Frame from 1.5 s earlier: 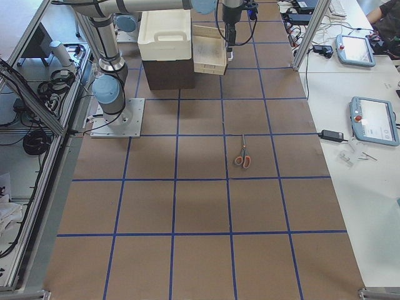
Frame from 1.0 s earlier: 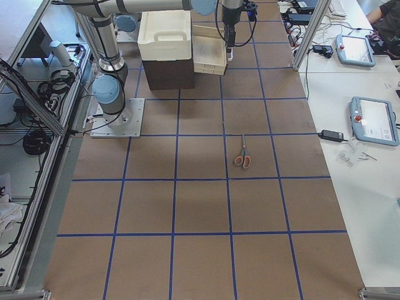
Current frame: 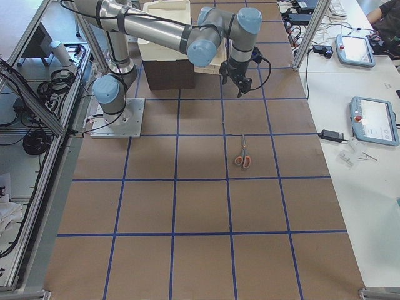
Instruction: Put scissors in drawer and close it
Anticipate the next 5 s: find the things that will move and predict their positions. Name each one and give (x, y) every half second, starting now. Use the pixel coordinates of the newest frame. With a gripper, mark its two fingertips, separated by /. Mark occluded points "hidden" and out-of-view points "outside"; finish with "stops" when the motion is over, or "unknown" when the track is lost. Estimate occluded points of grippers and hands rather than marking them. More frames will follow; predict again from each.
orange-handled scissors: (243, 154) (243, 154) (243, 154) (243, 154) (243, 154) (243, 154) (244, 153) (245, 152) (241, 123) (236, 87) (222, 58)
right gripper: (239, 97)/(224, 84) (247, 119)/(230, 112) (255, 141)/(236, 140) (255, 145)/(237, 144) (255, 149)/(238, 148) (254, 151)/(238, 150) (252, 152)/(239, 152) (248, 151)/(242, 151) (244, 121)/(240, 120) (239, 84)/(235, 83) (225, 55)/(221, 55)

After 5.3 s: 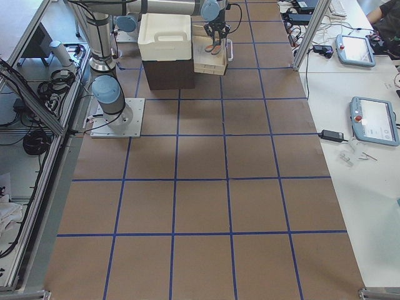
orange-handled scissors: (214, 43) (212, 43) (211, 46) (210, 51) (211, 55) stops
right gripper: (217, 40)/(213, 39) (215, 41)/(210, 41) (214, 44)/(209, 44) (216, 46)/(208, 45) (225, 43)/(207, 41) (231, 43)/(214, 39) (234, 46)/(220, 39) (232, 52)/(225, 41) (230, 58)/(229, 43) stops
left gripper: outside outside outside outside outside outside outside outside (245, 40)/(243, 29) (243, 50)/(242, 38) (241, 60)/(240, 48)

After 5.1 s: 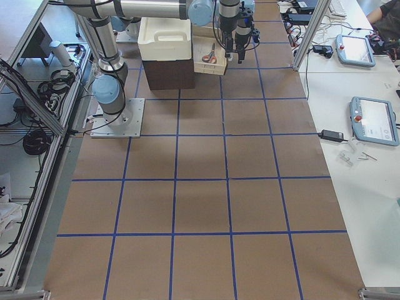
orange-handled scissors: (211, 55) (210, 55) (209, 54) (205, 53) (201, 52) (196, 52) (193, 52) hidden hidden hidden hidden
wooden drawer with white handle: (210, 50) (210, 50) (208, 49) (204, 49) (200, 48) (195, 48) (189, 47) (183, 47) (180, 47) stops
left gripper: (240, 63)/(239, 50) (237, 63)/(236, 50) (233, 61)/(232, 49) (229, 58)/(228, 46) (224, 55)/(224, 44) (220, 54)/(219, 42) (214, 53)/(213, 41) (207, 53)/(207, 41) (204, 51)/(205, 39) (203, 49)/(204, 37) outside

